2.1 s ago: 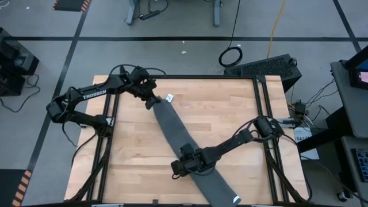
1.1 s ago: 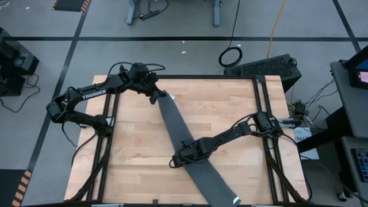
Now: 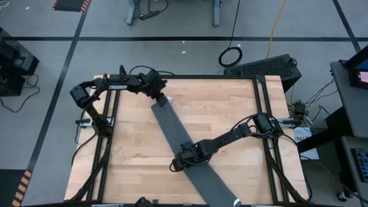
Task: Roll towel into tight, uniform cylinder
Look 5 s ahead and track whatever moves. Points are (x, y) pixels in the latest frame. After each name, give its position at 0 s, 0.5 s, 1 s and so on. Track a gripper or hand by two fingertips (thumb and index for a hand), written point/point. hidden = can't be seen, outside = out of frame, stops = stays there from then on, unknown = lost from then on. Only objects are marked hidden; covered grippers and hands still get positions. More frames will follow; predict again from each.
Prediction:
gray folded towel: (193, 158) (193, 158) (193, 158) (192, 157) (192, 154) (193, 154) (185, 154) (180, 146) (178, 139) stops
robot's left gripper: (164, 97)/(165, 98) (162, 100)/(164, 104) (154, 110)/(155, 112) (162, 107)/(163, 109) (159, 97)/(160, 100) (156, 121)/(156, 123) (158, 109)/(159, 111) (163, 95)/(164, 98) (149, 94)/(152, 95) (147, 90)/(154, 89) (152, 92)/(157, 92)
robot's right gripper: (186, 164)/(186, 164) (186, 164)/(186, 164) (186, 164)/(186, 164) (186, 164)/(186, 164) (187, 158)/(187, 158) (207, 176)/(207, 176) (194, 189)/(194, 189) (182, 173)/(182, 173) (184, 166)/(184, 166) (193, 137)/(193, 137) (200, 122)/(200, 122)

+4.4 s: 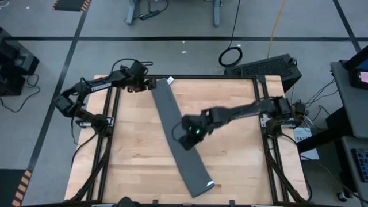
gray folded towel: (178, 139) (179, 139) (180, 138) (180, 135) (178, 130) (176, 125) (176, 124) (177, 124) (180, 125) stops
human hand: outside outside outside outside outside outside outside (138, 193)/(134, 183) (151, 192)/(148, 183) (157, 195)/(155, 185) outside
robot's left gripper: (147, 89)/(153, 88) (150, 93)/(156, 92) (158, 87)/(158, 87) (165, 78)/(165, 78) (167, 74)/(167, 74) (155, 73)/(157, 75) (145, 66)/(151, 70) (149, 72)/(154, 73) (163, 69)/(166, 71) (174, 67)/(176, 69) (166, 67)/(168, 70)
robot's right gripper: (189, 144)/(189, 144) (200, 122)/(200, 122) (200, 120)/(200, 120) (200, 118)/(200, 118) (199, 115)/(199, 115) (199, 114)/(199, 114) (187, 128)/(187, 128) (182, 134)/(182, 134) (182, 148)/(182, 148) (180, 148)/(180, 148) (184, 142)/(184, 142)

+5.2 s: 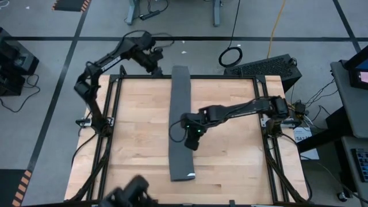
robot's left gripper: (163, 76)/(165, 78) (167, 113)/(168, 117) (170, 127)/(170, 132) (173, 126)/(173, 132) (178, 146)/(178, 153) (174, 143)/(174, 146) (175, 129)/(175, 129) (175, 135)/(175, 136) (170, 159)/(169, 167) (173, 163)/(170, 172) (175, 163)/(170, 169)
robot's right gripper: (190, 138)/(190, 138) (194, 136)/(194, 136) (188, 145)/(188, 145) (187, 133)/(187, 133) (190, 154)/(190, 154) (188, 149)/(188, 149) (188, 136)/(188, 136) (187, 138)/(187, 138) (194, 166)/(194, 165) (195, 168)/(194, 163) (196, 170)/(195, 164)

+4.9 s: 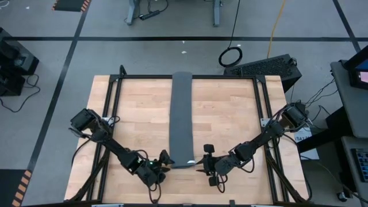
gray folded towel: (181, 121) (181, 121) (181, 121) (181, 121) (181, 121) (181, 121) (180, 123) (180, 125) (179, 124) (180, 127) (181, 129)
robot's left gripper: (175, 163)/(170, 170) (176, 163)/(171, 168) (173, 167)/(173, 167) (174, 167)/(173, 167) (174, 167)/(173, 167) (174, 167)/(173, 167) (174, 172)/(174, 172) (175, 182)/(175, 182) (172, 178)/(172, 178) (174, 187)/(174, 188) (174, 179)/(174, 179)
robot's right gripper: (196, 170)/(195, 165) (196, 169)/(195, 164) (197, 173)/(196, 168) (191, 174)/(188, 166) (192, 169)/(188, 161) (189, 168)/(186, 164) (187, 169)/(187, 169) (190, 180)/(190, 180) (190, 175)/(190, 175) (193, 185)/(193, 185) (193, 179)/(193, 179)

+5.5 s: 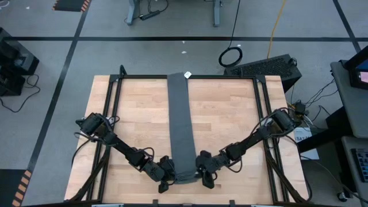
robot's left gripper: (174, 179)/(174, 180) (174, 179)/(174, 179) (175, 179)/(175, 179) (175, 179)/(175, 180) (175, 170)/(175, 177) (179, 180)/(179, 190) (178, 175)/(179, 187) (178, 174)/(179, 180) (179, 178)/(179, 178) stops
robot's right gripper: (195, 178)/(195, 174) (200, 186)/(197, 178) (194, 188)/(191, 178) (192, 183)/(190, 173) (192, 183)/(191, 173) (192, 183)/(191, 173) (192, 182)/(191, 173) (192, 182)/(191, 173) (195, 187)/(193, 177) (192, 184)/(190, 175) (191, 180)/(191, 178)

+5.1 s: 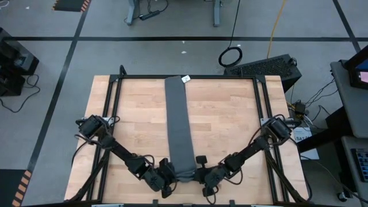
robot's left gripper: (179, 180)/(179, 181) (175, 179)/(175, 187) (176, 179)/(176, 188) (179, 176)/(179, 183) (181, 182)/(181, 182) (186, 183)/(186, 183) (184, 179)/(184, 179) (185, 179)/(185, 179) (185, 178)/(185, 178) (187, 175)/(187, 175) (187, 173)/(187, 174)
robot's right gripper: (191, 179)/(191, 178) (191, 179)/(191, 179) (189, 177)/(189, 177) (189, 177)/(189, 177) (191, 179)/(191, 177) (199, 189)/(196, 183) (195, 183)/(193, 177) (193, 178)/(191, 172) (194, 174)/(193, 169) (199, 182)/(196, 175) (195, 175)/(193, 168)

